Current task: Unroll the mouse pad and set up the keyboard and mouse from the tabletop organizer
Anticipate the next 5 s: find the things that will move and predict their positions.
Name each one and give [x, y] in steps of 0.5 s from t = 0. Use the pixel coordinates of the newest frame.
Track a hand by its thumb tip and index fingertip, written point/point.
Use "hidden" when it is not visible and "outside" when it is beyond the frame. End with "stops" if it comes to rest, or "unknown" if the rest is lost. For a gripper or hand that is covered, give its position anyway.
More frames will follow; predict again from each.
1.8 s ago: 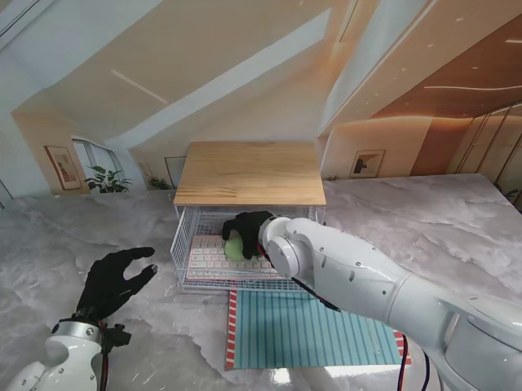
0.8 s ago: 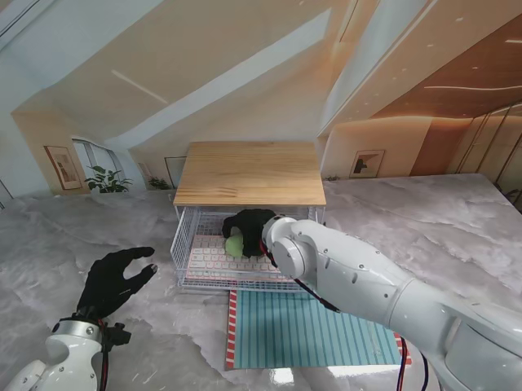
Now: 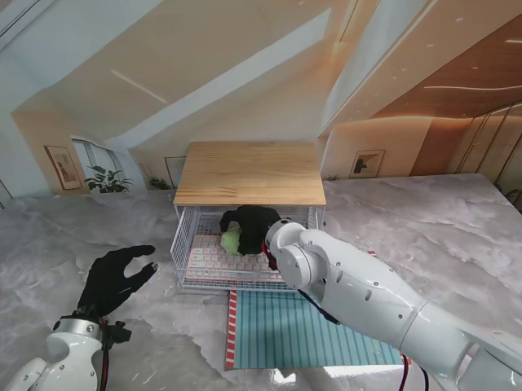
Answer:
green and black mouse: [240, 242] [241, 241] [249, 232] [269, 226] [316, 232] [360, 250] [373, 268] [369, 284] [371, 290] stops
left robot hand: [156, 266]/[154, 248] [156, 266]/[154, 248] [158, 265]/[156, 248] [160, 263]/[159, 247] [162, 261]/[161, 245] stops
right robot hand: [242, 253]/[223, 230] [242, 253]/[226, 228] [250, 244]/[236, 216] [267, 240]/[256, 209] [310, 246]/[303, 213] [349, 261]/[348, 229] [360, 276]/[362, 248] [359, 288]/[361, 264] [360, 291]/[364, 268] [360, 288]/[365, 264] [359, 275]/[372, 247]

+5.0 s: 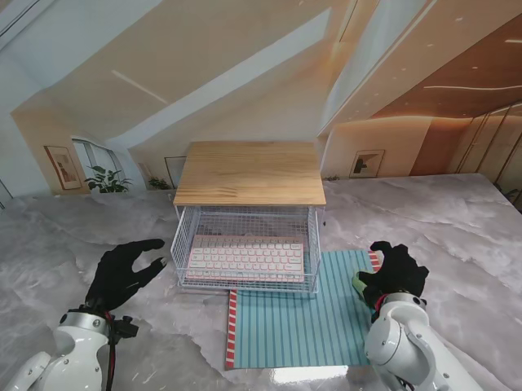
left robot hand: [164, 260]/[163, 243] [165, 260]/[164, 243] [165, 259]/[163, 242] [168, 257]/[165, 240] [172, 254]/[170, 237] [178, 252]/[169, 231] [184, 248]/[170, 225] [186, 243]/[168, 226] [183, 242]/[167, 232] [182, 244]/[169, 237] [181, 245]/[171, 239]
right robot hand: [359, 275]/[372, 247] [329, 245]/[342, 210] [268, 236]/[274, 204] [227, 234]/[230, 216] [218, 236]/[220, 226] [214, 235]/[217, 227] [215, 236]/[219, 228] [220, 235]/[225, 227] [222, 235]/[228, 227] [222, 235]/[229, 228] [224, 237]/[231, 229]

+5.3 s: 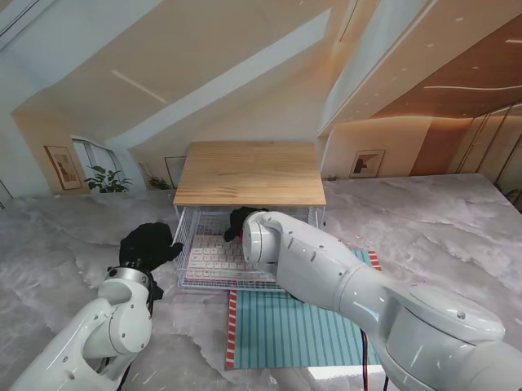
right robot hand: [226, 239]/[233, 231] [228, 241]/[235, 232] [227, 241]/[235, 233] [226, 240]/[235, 234] [226, 239]/[236, 233] [223, 239]/[235, 233] [224, 244]/[232, 233] [228, 251]/[229, 233] [236, 257]/[229, 235] stops

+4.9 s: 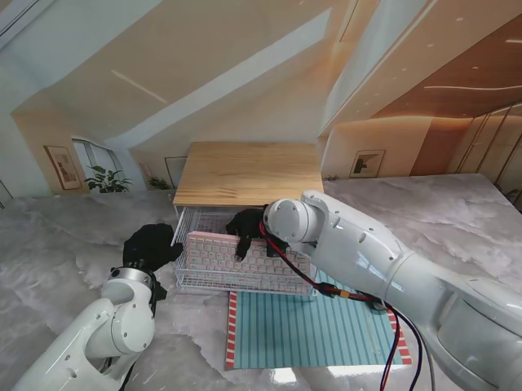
pink keyboard: [248, 262] [248, 258] [247, 254] [247, 249] [246, 245] [245, 238] [242, 228] [239, 219] [233, 210] [222, 209] [203, 217]
left robot hand: [182, 245]/[173, 239] [183, 245]/[173, 239] [186, 244]/[173, 239] [187, 243]/[172, 237] [184, 243]/[170, 233] [178, 241]/[164, 228] [173, 242]/[158, 226] [171, 243]/[156, 226] [169, 243]/[154, 227] [162, 245]/[147, 229] [142, 246]/[126, 229]
right robot hand: [239, 259]/[230, 235] [239, 258]/[230, 232] [239, 255]/[229, 228] [237, 250]/[228, 222] [236, 245]/[228, 216] [238, 239]/[231, 207] [237, 231]/[234, 198] [233, 222]/[234, 186] [229, 213]/[232, 175] [219, 212]/[222, 173] [206, 220]/[209, 180]

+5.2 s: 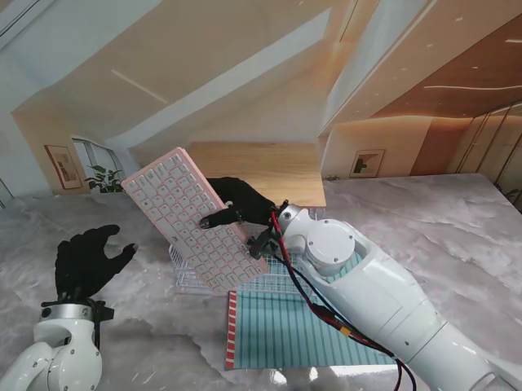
pink keyboard: [195, 221] [180, 249] [171, 275] [173, 287] [176, 299] [173, 311] [168, 316] [165, 320] [165, 327] stops
left robot hand: [135, 247]/[118, 229] [118, 252]/[101, 231] [108, 254]/[92, 232] [108, 251]/[92, 232] stops
right robot hand: [201, 223]/[203, 183] [188, 249]/[184, 209] [179, 274]/[168, 235] [179, 286]/[165, 248] [181, 299]/[163, 263] [177, 311]/[155, 277] [168, 316]/[146, 285] [162, 320]/[141, 289] [161, 325]/[139, 295] [159, 326]/[140, 295] [158, 322]/[145, 291]

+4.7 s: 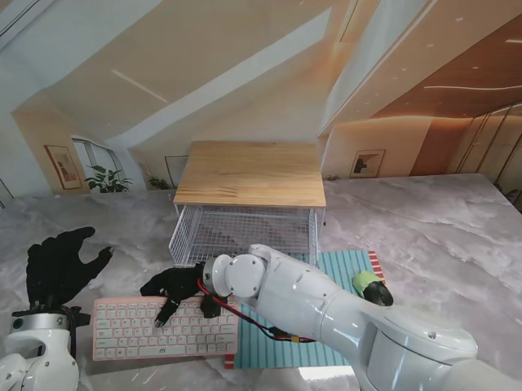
pink keyboard: [166, 327] [168, 323] [166, 331] [172, 348] stops
left robot hand: [111, 248]/[94, 230] [112, 248]/[95, 230] [113, 248]/[96, 230] [112, 248]/[95, 230] [113, 249]/[95, 231] [115, 249]/[97, 230] [116, 248]/[99, 230] [119, 248]/[101, 230] [121, 248]/[103, 229] [123, 248]/[106, 229] [127, 247]/[110, 228]
right robot hand: [157, 324]/[142, 292] [159, 320]/[148, 290] [157, 327]/[144, 297] [164, 343]/[150, 312] [164, 345]/[149, 316] [163, 344]/[146, 317] [164, 341]/[146, 318] [165, 337]/[150, 309] [171, 319]/[160, 293] [177, 296]/[173, 274] [197, 287]/[201, 283]

